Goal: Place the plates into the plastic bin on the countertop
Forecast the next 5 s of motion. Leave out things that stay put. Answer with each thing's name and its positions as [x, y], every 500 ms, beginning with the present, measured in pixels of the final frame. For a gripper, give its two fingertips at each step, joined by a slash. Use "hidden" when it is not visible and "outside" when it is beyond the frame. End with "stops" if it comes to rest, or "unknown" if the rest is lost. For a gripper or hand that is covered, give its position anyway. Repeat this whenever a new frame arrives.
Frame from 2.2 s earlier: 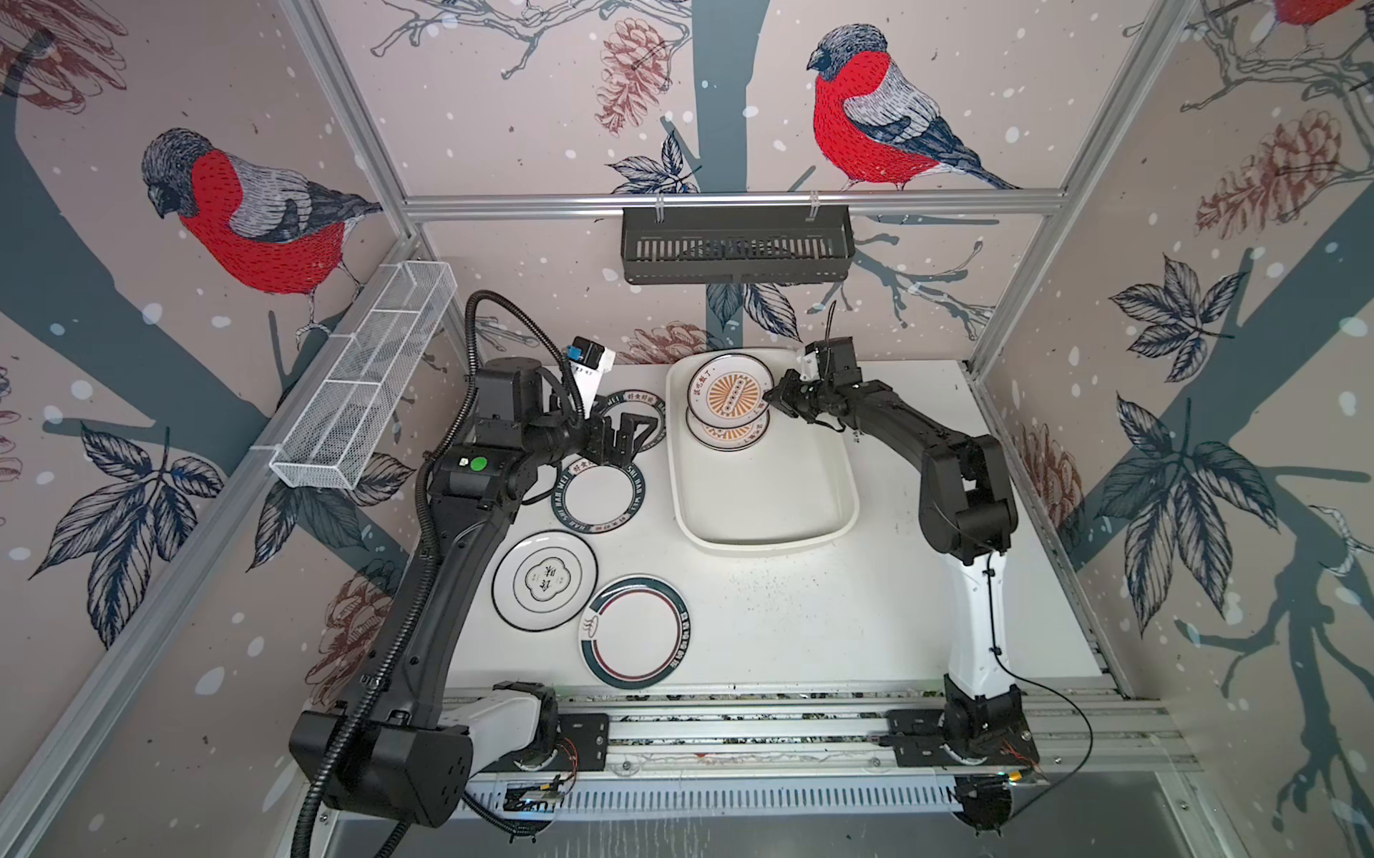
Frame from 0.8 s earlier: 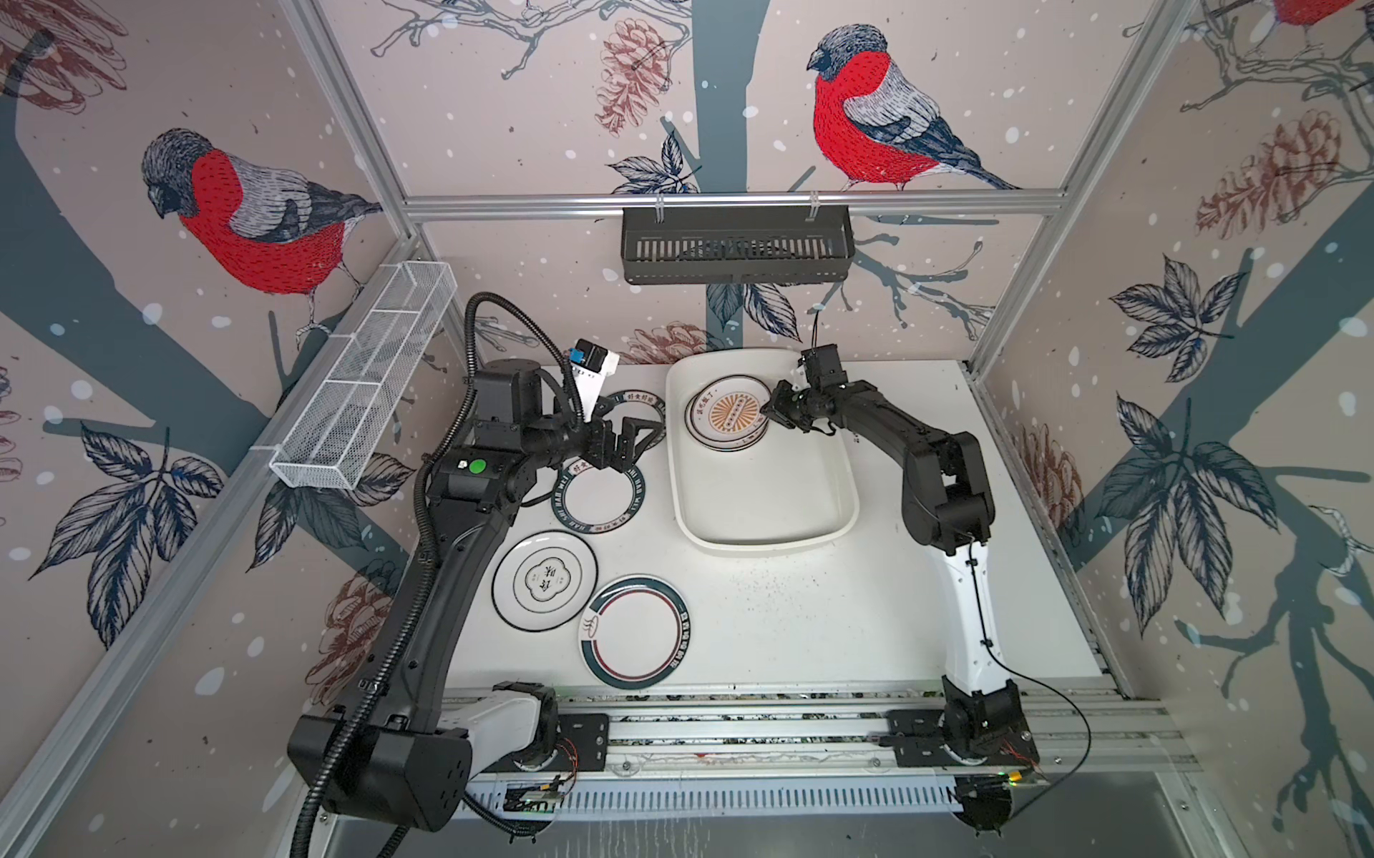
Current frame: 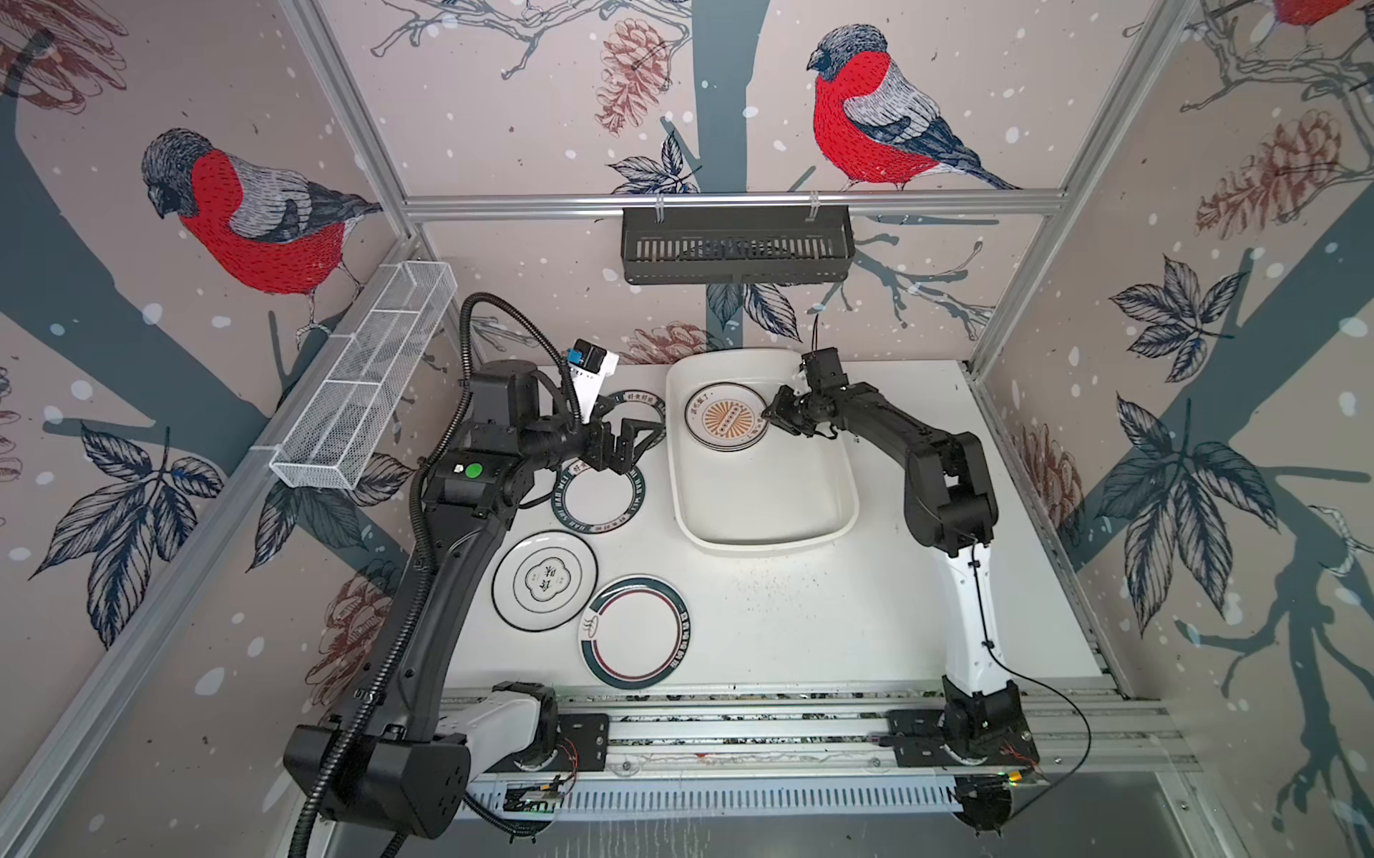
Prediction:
plate with green and red rim: [635, 631] [635, 631] [635, 631] [635, 631] [635, 631] [635, 631] [635, 631] [635, 631] [637, 629] [644, 621] [655, 609]
left gripper: [661, 423]/[650, 440] [636, 483]/[625, 498] [611, 543]/[600, 556] [593, 596]/[582, 606] [595, 626]/[584, 633] [598, 655]/[585, 661] [597, 674]/[584, 677] [594, 680]/[581, 681] [593, 683]/[580, 683] [602, 675]/[589, 677] [614, 660]/[601, 662]
right gripper: [762, 410]/[764, 420] [768, 418]/[770, 428] [773, 427]/[775, 436] [780, 431]/[783, 440] [792, 424]/[795, 433] [803, 416]/[807, 426] [810, 411]/[815, 422] stops

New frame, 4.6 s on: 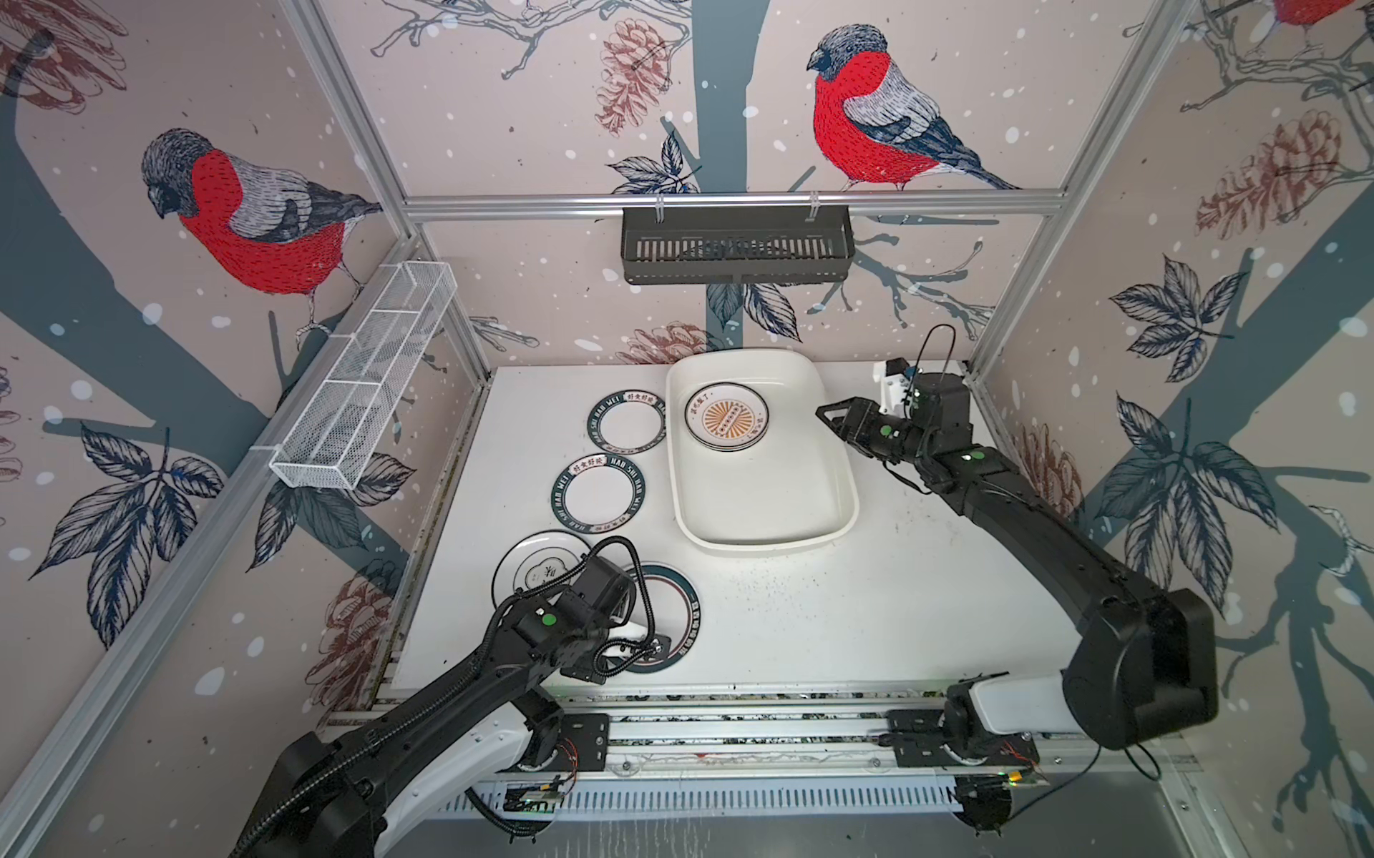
left gripper: [605, 671]/[593, 674] [617, 656]/[604, 658] [624, 644]/[611, 648] [663, 580]/[645, 593] [687, 521]/[672, 549] [685, 489]/[672, 521] [683, 481]/[668, 515] stops
right gripper: [816, 408]/[820, 418] [823, 413]/[827, 423] [807, 449]/[811, 458] [775, 541]/[778, 549] [745, 616]/[749, 624] [728, 618]/[732, 626] [710, 616]/[714, 624] [704, 615]/[709, 624] stops

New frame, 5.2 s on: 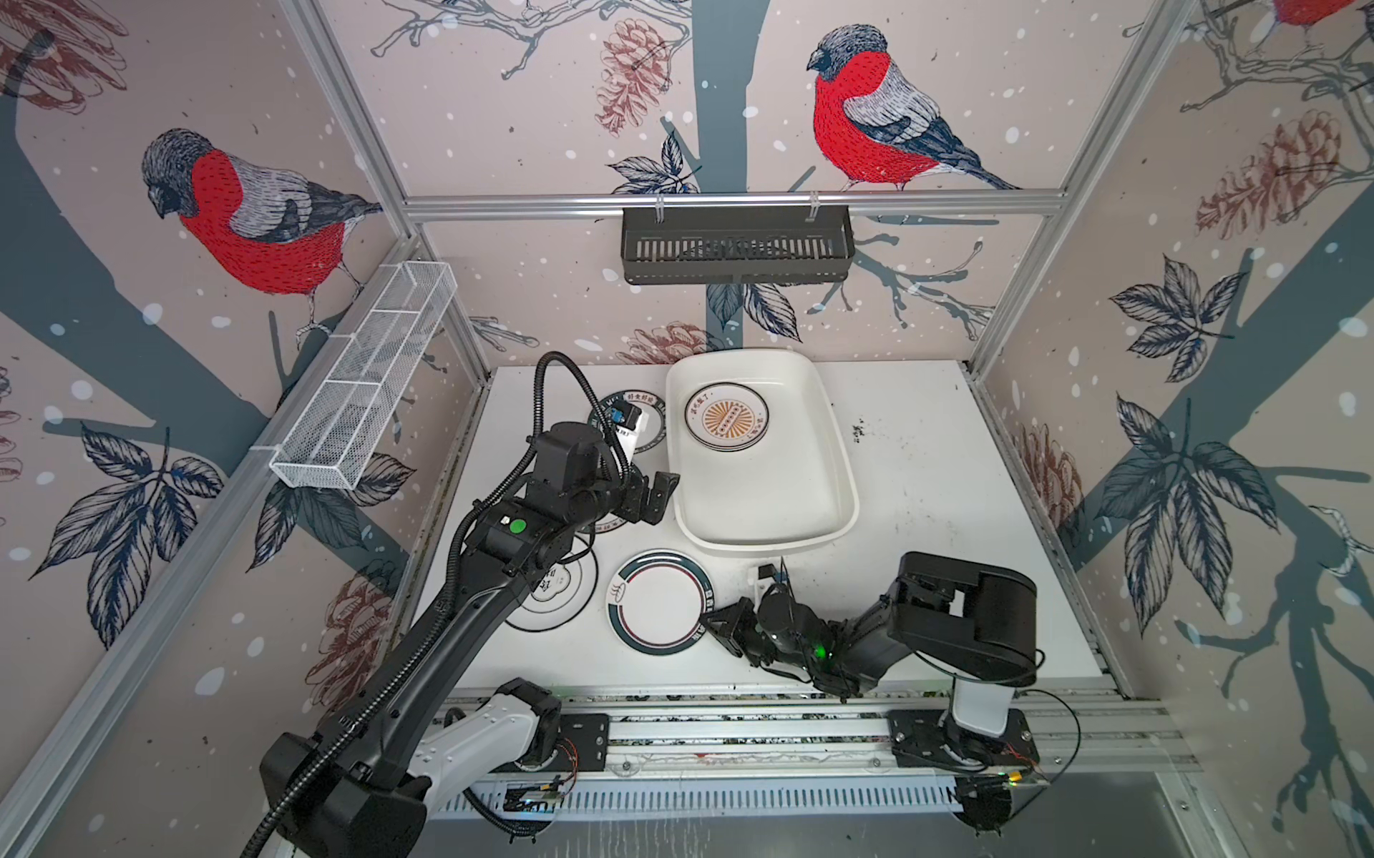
plate with green and red rim: [661, 601] [661, 605] [660, 613] [652, 612] [643, 582] [702, 470] [738, 456] [753, 461] [748, 479] [747, 488] [747, 490]
left gripper: [678, 474]/[661, 515] [670, 472]/[655, 515] [666, 471]/[651, 514] [660, 454]/[646, 498] [654, 422]/[640, 469] [661, 433]/[646, 476] [673, 431]/[658, 473] [689, 435]/[665, 475] stops
right gripper: [700, 618]/[702, 624] [702, 619]/[704, 626] [702, 625]/[704, 631] [697, 618]/[699, 625] [694, 582]/[694, 588] [749, 474]/[749, 480] [781, 453]/[781, 460] [793, 454]/[793, 461] [785, 467]/[786, 474] [781, 475]/[784, 481] [781, 478]/[784, 485]

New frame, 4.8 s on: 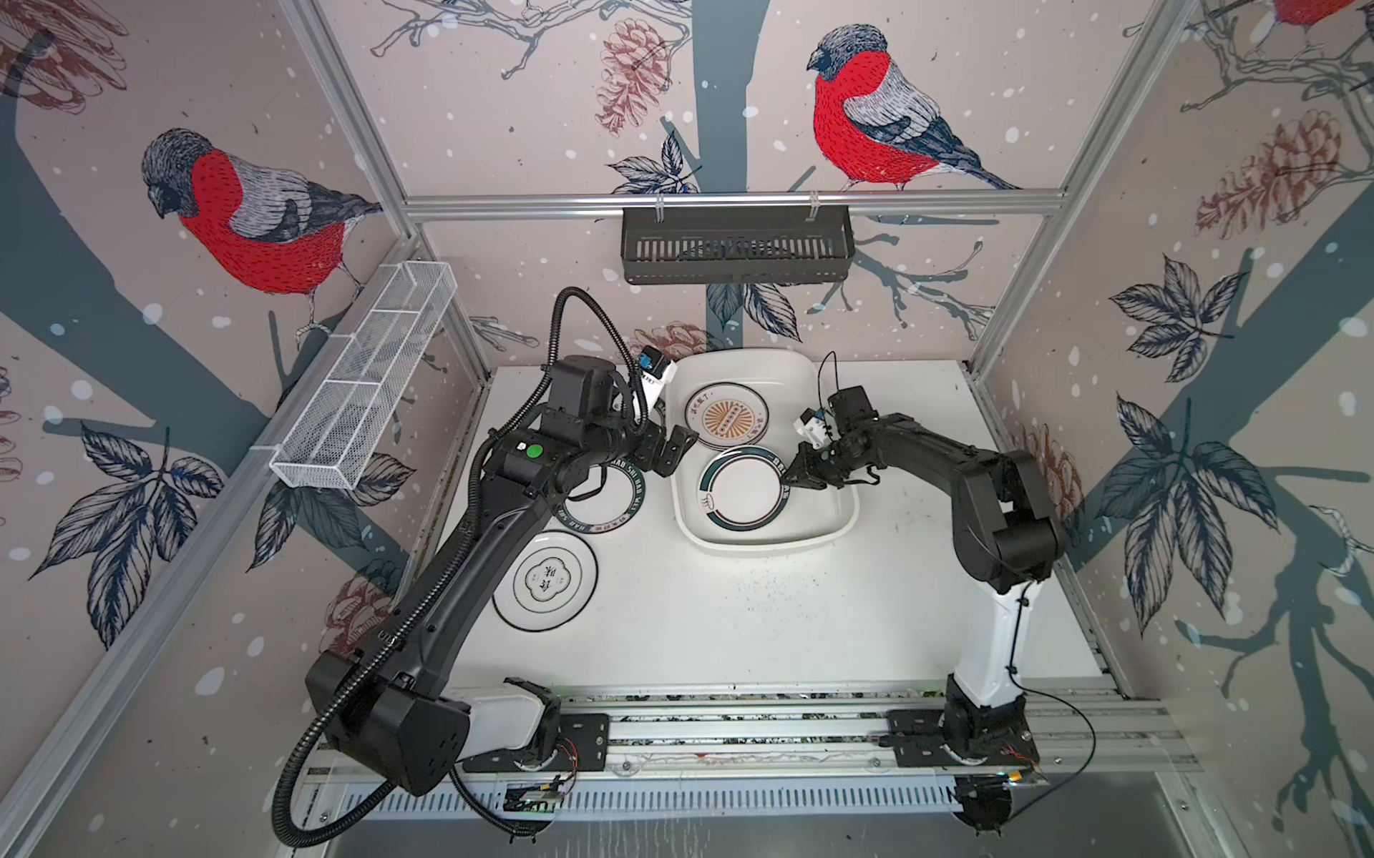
left gripper: [696, 433]/[672, 472] [696, 435]/[672, 472] [695, 435]/[672, 474] [691, 435]/[672, 472] [683, 433]/[668, 467] [655, 435]/[648, 463] [613, 447]/[609, 466] [596, 454]/[595, 471] [583, 465]/[583, 479] [578, 477]/[578, 489] [581, 480]/[581, 491]
right gripper: [781, 476]/[784, 483] [781, 483]/[786, 489] [782, 486]/[786, 492] [784, 489]/[788, 495] [784, 480]/[791, 489] [794, 444]/[799, 453] [816, 427]/[820, 436] [816, 435]/[820, 444] stops

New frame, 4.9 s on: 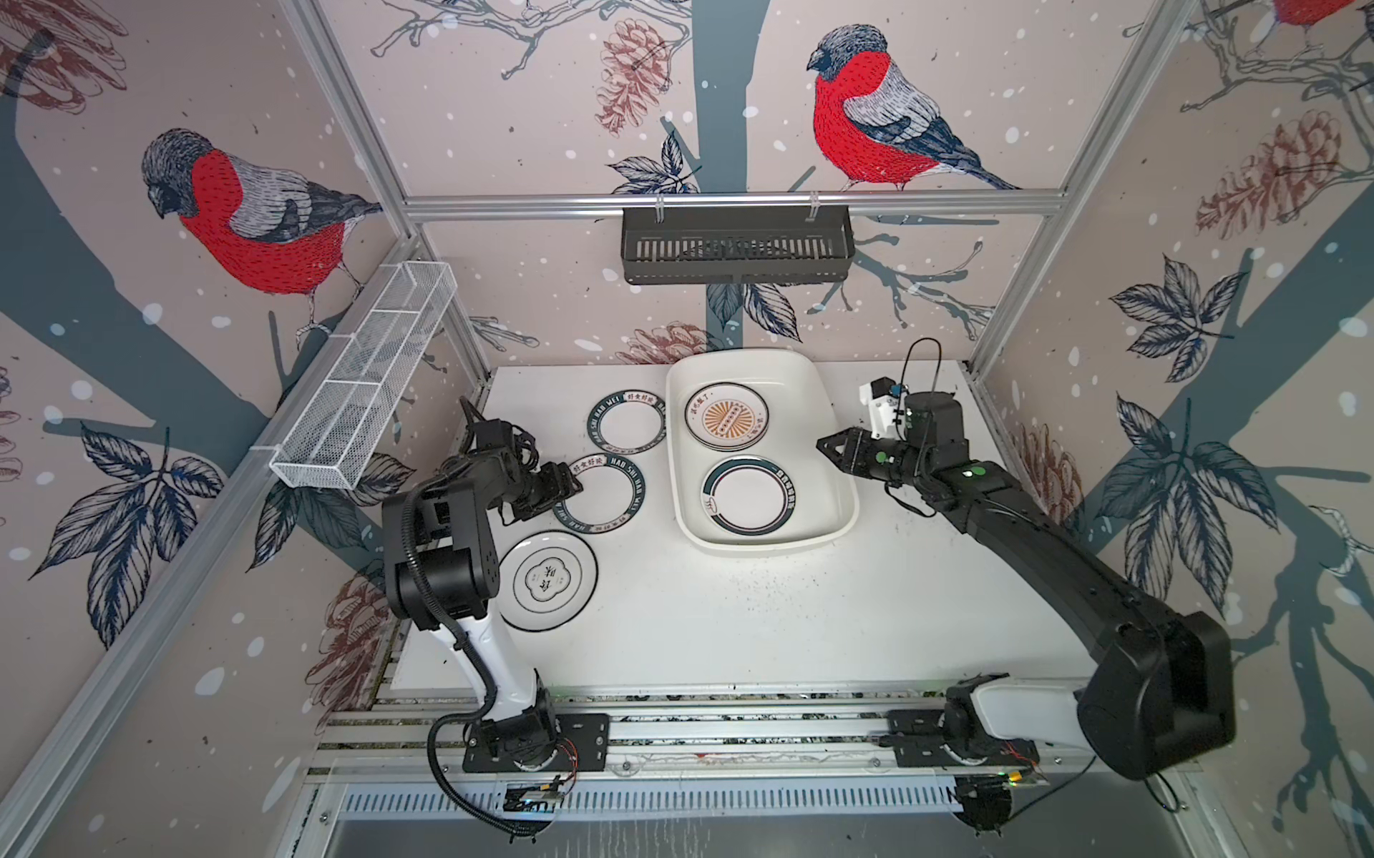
plate with lettered green rim: [599, 493] [610, 493] [622, 495] [627, 495] [629, 495] [630, 495] [631, 490] [623, 474] [614, 453] [614, 427] [647, 421]
left gripper: [580, 480]/[580, 491] [588, 478]/[588, 489] [597, 482]/[597, 492] [599, 487]/[599, 496] [599, 489]/[599, 497] [599, 491]/[599, 497] [597, 485]/[597, 492] [586, 468]/[586, 474] [575, 446]/[575, 453] [571, 423]/[571, 429] [604, 413]/[604, 419]
right gripper: [816, 442]/[820, 450] [816, 444]/[820, 453] [816, 446]/[820, 454] [816, 444]/[820, 453] [817, 444]/[822, 453] [818, 444]/[823, 453] [820, 444]/[824, 453] [820, 444]/[824, 453] [816, 440]/[820, 448] [807, 438]/[811, 446] [769, 444]/[773, 453]

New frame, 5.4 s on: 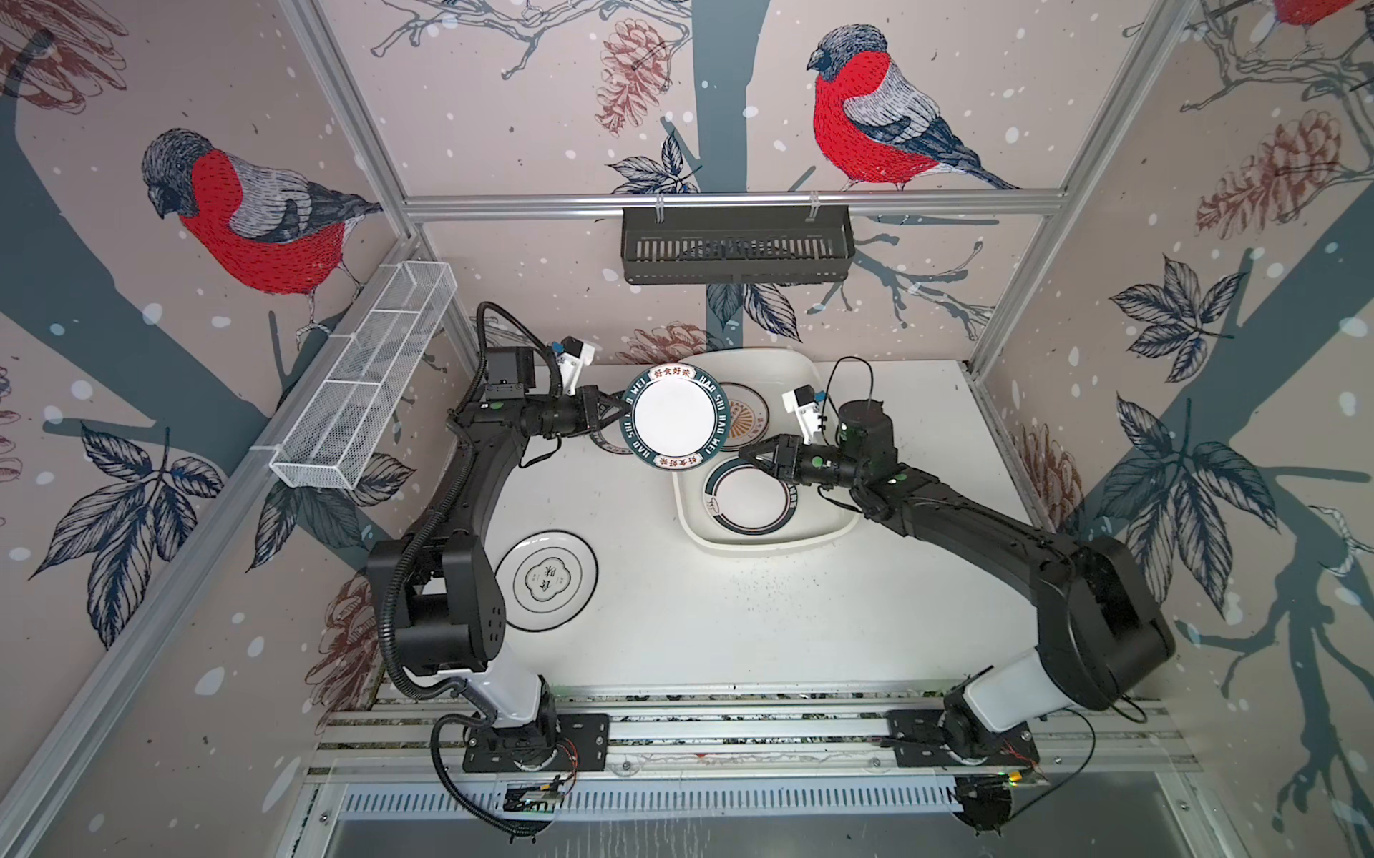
plate with lettered green rim: [674, 416] [690, 420] [704, 424] [713, 425] [734, 425] [759, 442] [762, 455] [760, 462] [755, 467] [754, 473] [754, 478]
left gripper: [631, 405]/[631, 412] [646, 407]/[646, 414] [658, 408]/[657, 417] [663, 405]/[658, 419] [668, 393]/[658, 413] [668, 385]/[654, 407] [668, 397]/[653, 420] stops
right gripper: [739, 448]/[743, 459] [741, 445]/[744, 455] [743, 442]/[744, 451] [747, 440]/[747, 447] [766, 439]/[766, 445] [792, 453]/[792, 460] [793, 464]/[793, 470] [790, 467]/[790, 474] [785, 468]/[785, 474] stops

